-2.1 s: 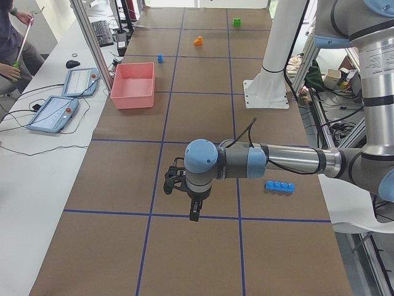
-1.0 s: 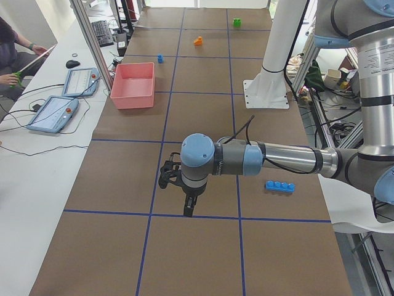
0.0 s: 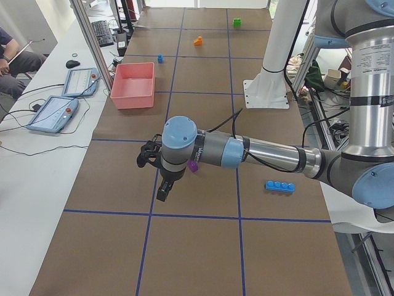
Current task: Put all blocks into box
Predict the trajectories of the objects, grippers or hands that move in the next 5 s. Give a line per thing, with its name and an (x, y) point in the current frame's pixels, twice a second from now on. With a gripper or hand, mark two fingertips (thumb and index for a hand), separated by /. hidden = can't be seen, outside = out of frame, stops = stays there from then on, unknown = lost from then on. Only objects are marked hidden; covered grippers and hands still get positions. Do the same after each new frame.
orange block: (198, 41) (198, 41) (198, 41) (198, 41) (198, 41) (198, 41) (196, 41) (195, 40) (179, 44) (161, 48) (144, 53)
robot's right gripper: (198, 0)/outside (200, 15)/(196, 11) (201, 34)/(199, 28) (200, 42)/(199, 36) (200, 43)/(198, 37) (201, 44)/(199, 38) (200, 44)/(198, 39) (197, 43)/(196, 41) (185, 41)/(184, 39) (166, 45)/(167, 43) (145, 55)/(146, 52)

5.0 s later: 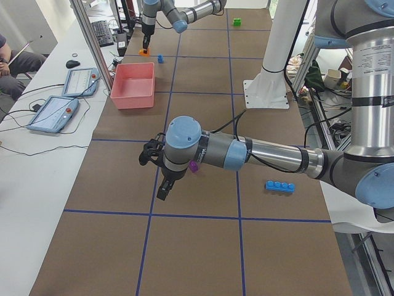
orange block: (144, 52) (141, 60) (141, 69) (146, 78) stops
robot's left gripper: (163, 196)/(175, 175) (163, 196)/(174, 175) (163, 196)/(174, 176) (163, 196)/(174, 176) (159, 188)/(172, 169) (157, 169)/(172, 154) (169, 162)/(184, 149) (180, 164)/(194, 154) (186, 168)/(199, 158) (187, 168)/(199, 159) (189, 168)/(197, 162)
robot's right gripper: (146, 54)/(147, 51) (139, 63)/(140, 59) (141, 69)/(142, 65) (141, 71)/(143, 63) (139, 62)/(142, 53) (149, 47)/(151, 39) (169, 32)/(169, 25) (183, 26)/(182, 19) stops

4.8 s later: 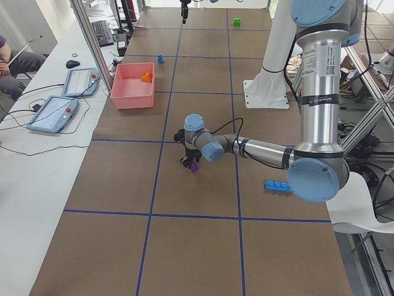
purple block: (191, 163) (191, 160) (190, 155) (175, 126) (161, 104) (146, 85) (140, 80) (142, 89) (144, 97) stops
robot's left gripper: (188, 168)/(197, 162) (189, 167)/(196, 163) (189, 158)/(194, 154) (178, 131)/(181, 126) (166, 99)/(167, 94) (151, 79)/(151, 75) (141, 83)/(141, 79) (142, 93)/(142, 89) (144, 91)/(146, 82) (151, 106)/(157, 96) (157, 113)/(163, 102)
robot's right gripper: (184, 25)/(183, 18) (184, 25)/(183, 18) (184, 25)/(183, 18) (184, 25)/(183, 19) (184, 26)/(182, 19) (183, 27)/(182, 20) (181, 29)/(180, 22) (176, 35)/(175, 29) (170, 40)/(169, 32) (160, 49)/(159, 42) (155, 60)/(155, 53)

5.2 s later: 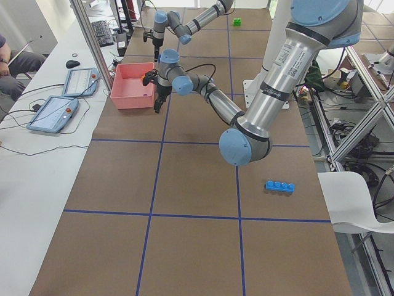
small blue block: (160, 59) (160, 59) (160, 59) (156, 59) (149, 61) (142, 62) (140, 68) (143, 80) stops
robot's left gripper: (157, 113)/(164, 102) (158, 113)/(164, 102) (158, 113)/(164, 102) (158, 113)/(164, 102) (158, 113)/(164, 102) (158, 113)/(164, 102) (158, 113)/(164, 102) (158, 113)/(164, 103) (169, 123)/(175, 112) (192, 141)/(197, 129) (214, 163)/(218, 151)
robot's right gripper: (156, 63)/(156, 55) (159, 63)/(159, 57) (159, 62)/(160, 58) (156, 60)/(156, 57) (146, 57)/(147, 55) (136, 62)/(138, 59) (137, 68)/(139, 65) (137, 71)/(141, 64) (145, 61)/(149, 54) (161, 45)/(163, 38) (177, 29)/(177, 23)

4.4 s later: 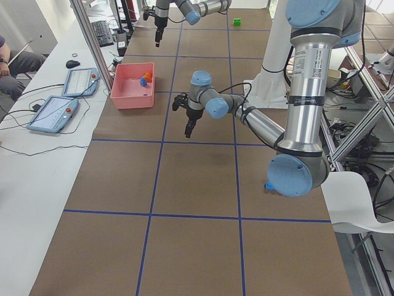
long blue block: (280, 186) (280, 186) (280, 186) (280, 186) (280, 186) (280, 186) (280, 186) (280, 186) (280, 187) (274, 176) (265, 159)
robot's left gripper: (187, 137)/(193, 126) (210, 159)/(214, 147) (237, 178)/(239, 164) (260, 192)/(261, 177) (268, 196)/(269, 181) (271, 191)/(272, 176) (273, 193)/(273, 180) (273, 191)/(274, 183) (273, 190)/(274, 183) (273, 183)/(273, 177) (264, 162)/(264, 156)
robot's right gripper: (158, 48)/(160, 41) (175, 31)/(176, 24) (181, 24)/(181, 18) stops

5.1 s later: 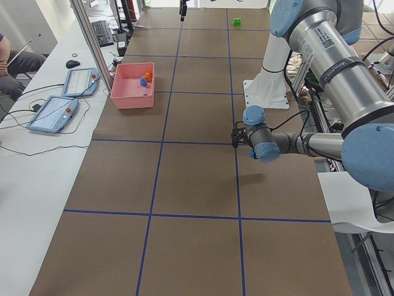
long blue block: (263, 156) (235, 133) (207, 111) (181, 94) (155, 77) (141, 72) (138, 78) (139, 84) (140, 90) stops
reacher stick with green handle: (14, 57) (14, 58) (13, 59) (17, 54) (22, 49) (34, 52) (41, 57) (39, 57) (37, 57) (37, 61) (36, 65)
hand on the left: (6, 65)/(7, 72) (3, 65)/(5, 70) (2, 65)/(3, 69) (11, 67)/(14, 71) (20, 69)/(24, 73) (26, 71)/(31, 75) (28, 72)/(33, 76) stops
hand on the right: outside outside (13, 58)/(21, 57) (23, 60)/(30, 60) (32, 63)/(39, 63) (38, 63)/(43, 63) (39, 63)/(43, 63) (38, 64)/(42, 64) (37, 65)/(41, 65) stops
robot's left gripper: (258, 158)/(258, 152) (226, 135)/(226, 129) (200, 110)/(201, 104) (172, 84)/(173, 78) (147, 71)/(148, 66) (134, 73)/(134, 69) (136, 78)/(136, 74) (139, 80)/(140, 72) (145, 82)/(148, 70) (154, 106)/(161, 93) (162, 109)/(170, 96)
robot's right gripper: (182, 23)/(181, 16) (184, 21)/(183, 14) (190, 12)/(187, 5) (200, 6)/outside (206, 5)/outside (207, 5)/outside (207, 5)/outside (207, 5)/outside (212, 7)/(210, 1) (223, 9)/(221, 4) (229, 12)/(228, 7)

